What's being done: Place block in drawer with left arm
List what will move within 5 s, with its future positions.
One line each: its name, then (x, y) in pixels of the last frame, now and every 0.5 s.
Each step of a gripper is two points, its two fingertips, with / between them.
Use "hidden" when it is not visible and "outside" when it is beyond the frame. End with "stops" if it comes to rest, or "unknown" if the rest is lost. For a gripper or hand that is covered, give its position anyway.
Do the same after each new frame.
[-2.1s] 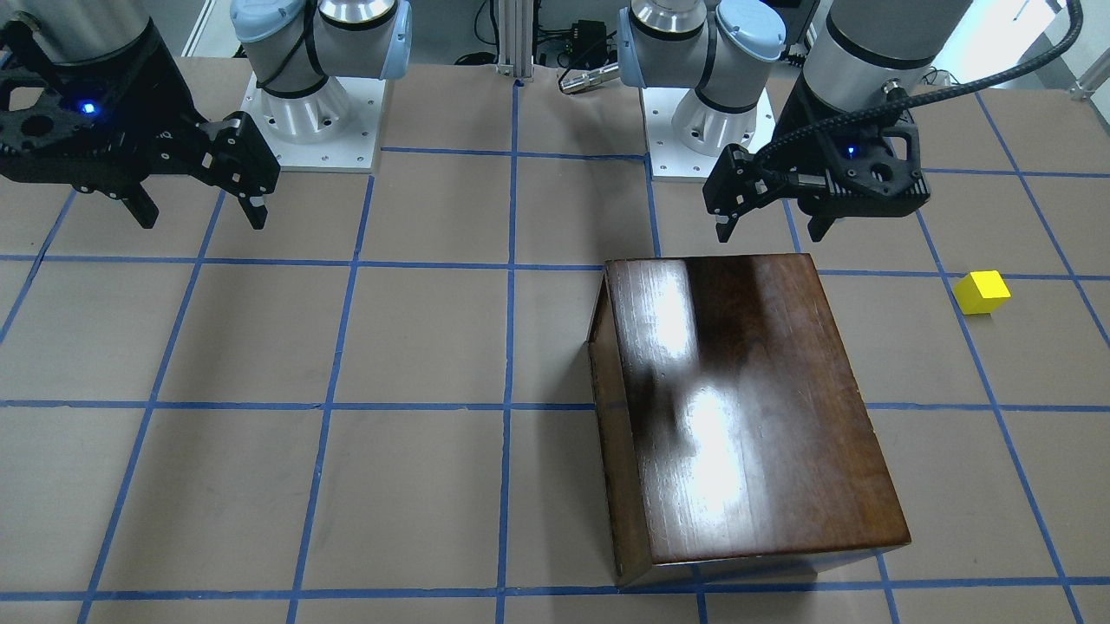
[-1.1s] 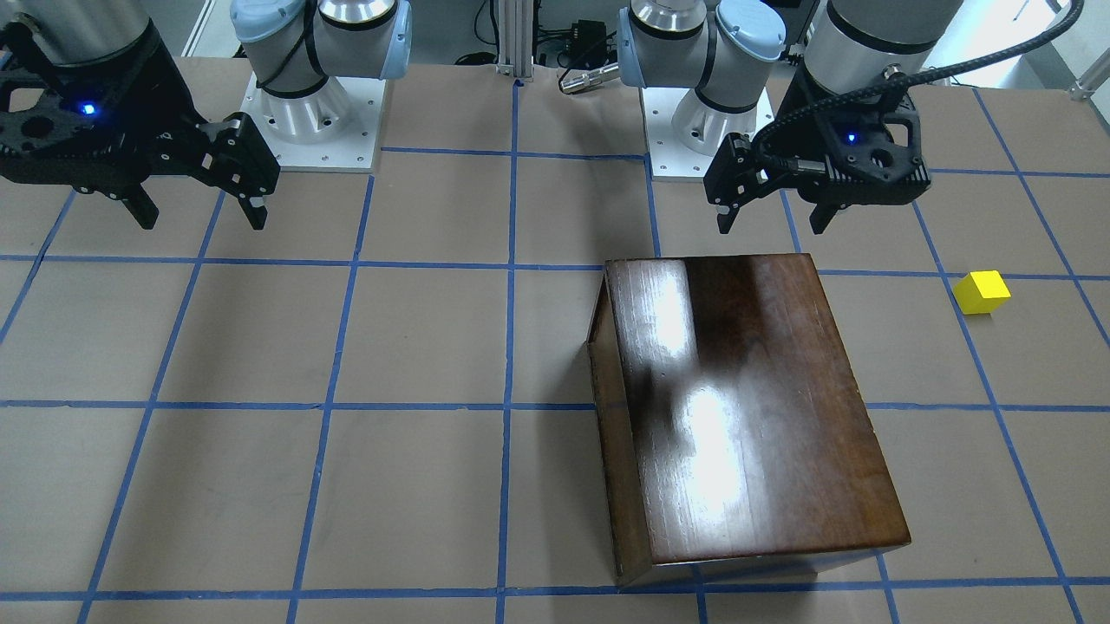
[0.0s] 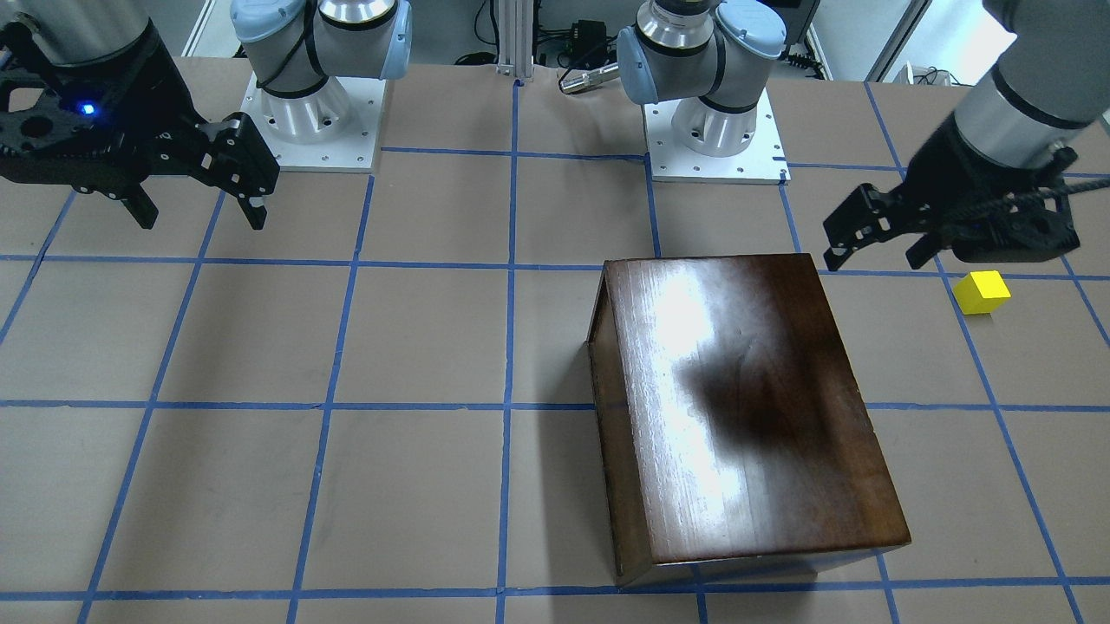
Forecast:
robot's left gripper: (901, 262)/(825, 264) (945, 300)/(880, 301) (930, 340)/(872, 341) (911, 366)/(857, 368) (904, 374)/(851, 375) (903, 381)/(853, 382) (896, 388)/(848, 388) (893, 391)/(845, 390) (886, 394)/(838, 394) (888, 396)/(840, 396) (907, 396)/(857, 397)

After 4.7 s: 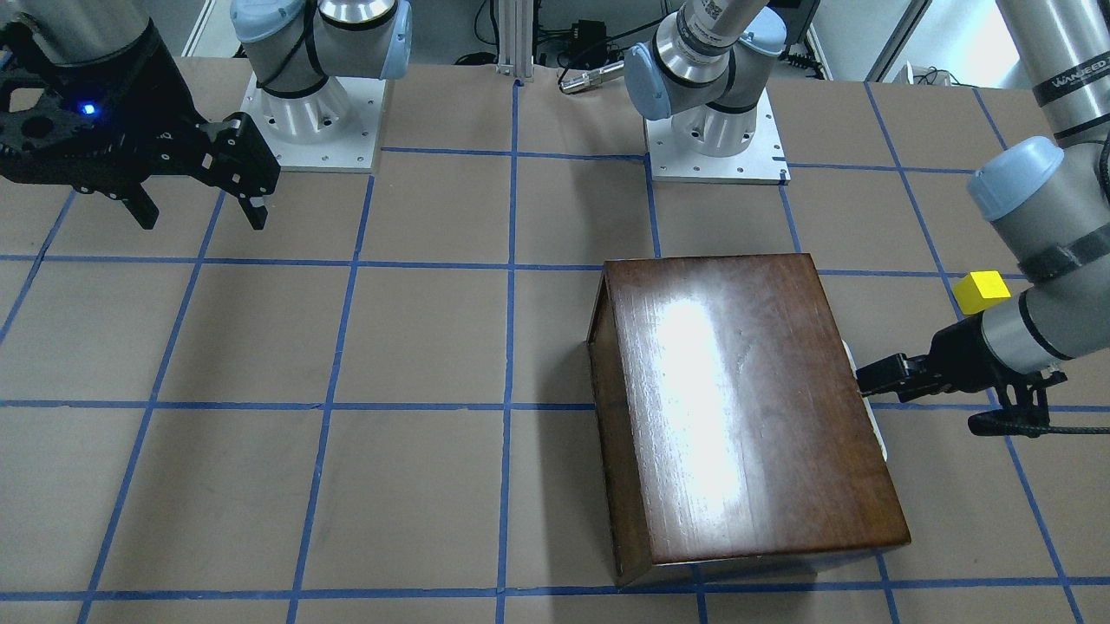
wooden drawer with dark front: (749, 400) (767, 400) (786, 399) (804, 398) (822, 397) (835, 396) (845, 395) stops
robot's left gripper: (893, 395)/(845, 395) (917, 396)/(868, 396) (937, 391)/(891, 393) (953, 387)/(908, 389) (972, 384)/(926, 384) (985, 385)/(938, 383) (1011, 381)/(963, 381) (1048, 363)/(992, 358) (1084, 321)/(1019, 289) (1054, 305)/(1004, 260) (1024, 304)/(985, 260)

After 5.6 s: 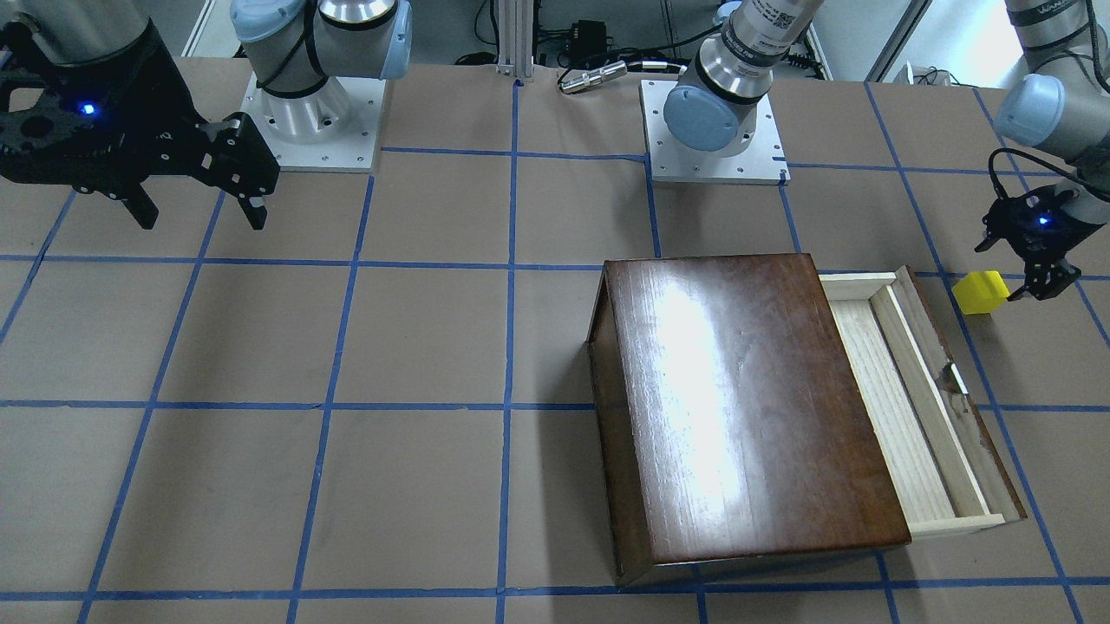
yellow block: (982, 291) (982, 291) (982, 291) (982, 291) (981, 291) (980, 291) (980, 291) (992, 289) (1021, 284) (1024, 290) (992, 311)
robot's left gripper: (1006, 298)/(978, 253) (1001, 307)/(974, 262) (997, 311)/(971, 266) (996, 314)/(971, 270) (990, 316)/(965, 272) (982, 313)/(965, 281) (980, 311)/(965, 285) (983, 309)/(968, 284) (1004, 304)/(988, 278) (1065, 299)/(1045, 270) (1068, 316)/(1049, 280)

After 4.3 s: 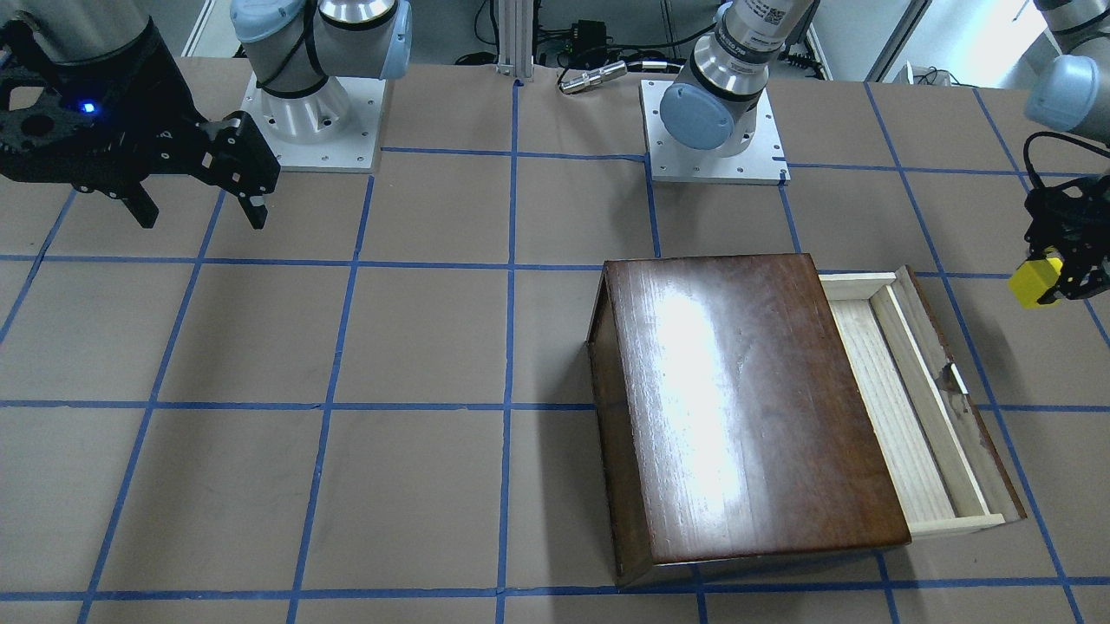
yellow block: (1037, 281) (1006, 302) (974, 323) (945, 344) (930, 365) (914, 378) (899, 382) (886, 387) stops
robot's left gripper: (1036, 302)/(1018, 275) (1084, 302)/(1064, 269) (1017, 340)/(999, 301) (947, 369)/(930, 329) (931, 392)/(915, 352) (914, 405)/(899, 365) (898, 406)/(883, 367) (885, 414)/(867, 364) (910, 416)/(881, 350) (934, 382)/(887, 314) (909, 350)/(846, 287)

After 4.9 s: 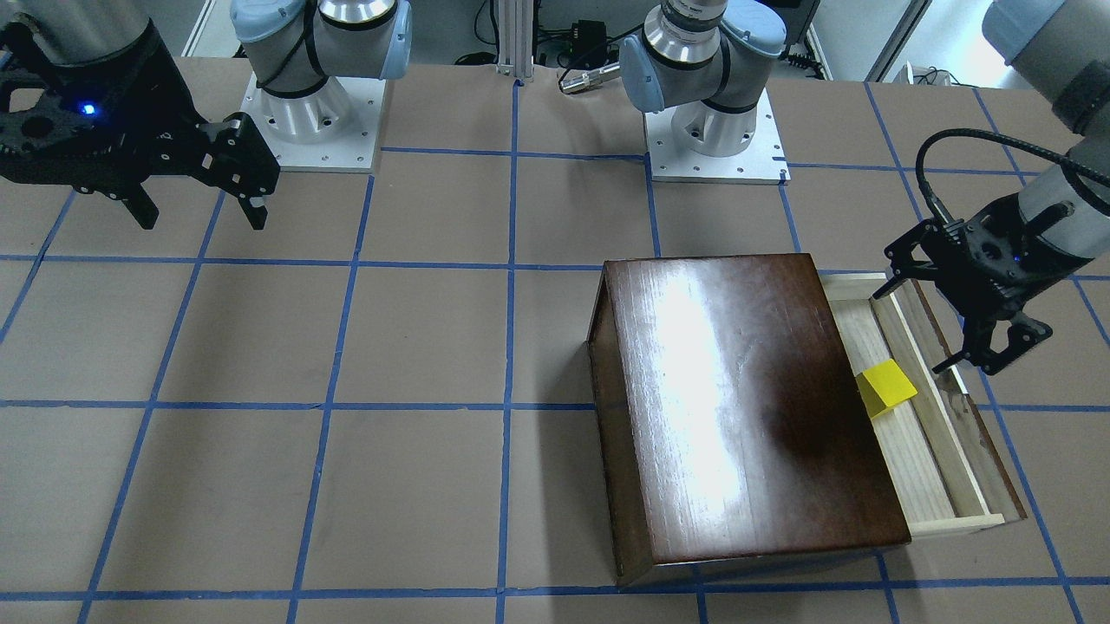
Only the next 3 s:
robot's left gripper: (923, 355)/(863, 291) (862, 336)/(793, 281) (840, 297)/(756, 267) (809, 267)/(723, 255) (792, 252)/(705, 241) stops

